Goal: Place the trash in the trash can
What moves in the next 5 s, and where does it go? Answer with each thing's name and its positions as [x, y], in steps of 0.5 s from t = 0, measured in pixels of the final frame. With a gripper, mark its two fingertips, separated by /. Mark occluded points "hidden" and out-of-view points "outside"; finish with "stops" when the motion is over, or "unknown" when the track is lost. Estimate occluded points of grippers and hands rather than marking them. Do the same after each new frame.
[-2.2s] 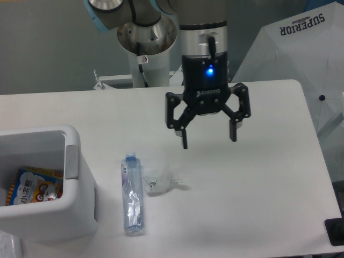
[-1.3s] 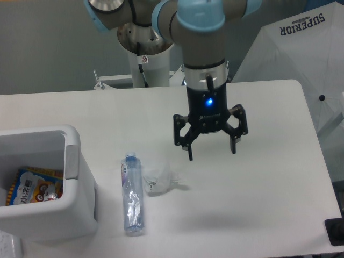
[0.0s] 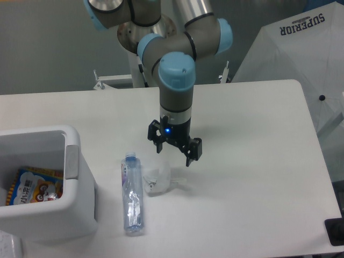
crumpled white wrapper: [160, 181] [160, 181] [160, 181] [159, 181] [157, 181] [153, 174] [153, 170] [135, 160] [81, 149] [28, 152] [30, 175]
clear plastic bottle: [133, 195] [133, 195] [133, 195] [133, 195] [129, 195] [120, 196] [117, 197] stops
gripper: [188, 163]/[161, 151] [183, 170]/[158, 157] [181, 172]/[159, 160] [176, 171]/[160, 162] [168, 168]/[168, 167] [170, 168]/[170, 168] [181, 160]/[181, 160] [164, 147]/[164, 147] [106, 130]/[106, 130] [53, 140]/[53, 139] [54, 156]/[27, 138]

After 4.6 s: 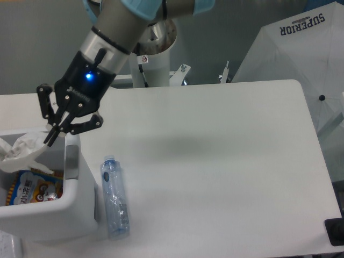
crumpled white wrapper: [21, 154] [33, 180] [43, 204] stops
gripper: [50, 145]/[46, 142] [58, 156]/[25, 135] [69, 155]/[26, 130] [124, 179]/[78, 169] [159, 188]/[120, 186] [163, 207]/[128, 207] [164, 214]/[130, 214] [169, 200]/[139, 205] [163, 198]/[133, 204] [154, 206]/[124, 211] [144, 210]/[114, 214]

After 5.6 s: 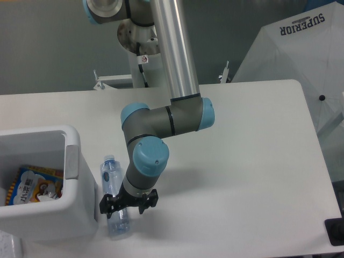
clear plastic bottle: [115, 198] [115, 198] [116, 197] [117, 197] [118, 197] [120, 197] [121, 196] [123, 195] [133, 192] [149, 187] [173, 190]
gripper: [139, 211]/[110, 215] [140, 213]/[111, 217] [141, 214]/[112, 218] [141, 213]/[112, 218] [140, 213]/[113, 217] [138, 214]/[115, 217] [138, 214]/[115, 217] [136, 214]/[116, 216] [138, 213]/[118, 216] [159, 209]/[139, 213] [200, 211]/[175, 215]

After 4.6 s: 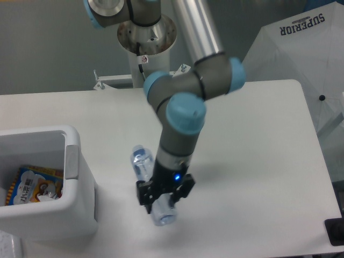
clear plastic bottle: [153, 186] [179, 191] [189, 195] [132, 183] [77, 176] [28, 180] [17, 191] [9, 192] [48, 185] stops
gripper: [168, 205]/[147, 209] [210, 212]/[183, 217] [214, 215]/[179, 216] [148, 207]/[110, 201] [97, 200]/[57, 192] [40, 203]/[2, 192] [28, 211]/outside [13, 212]/outside [16, 200]/outside [53, 189]/outside [122, 174]/[65, 160]

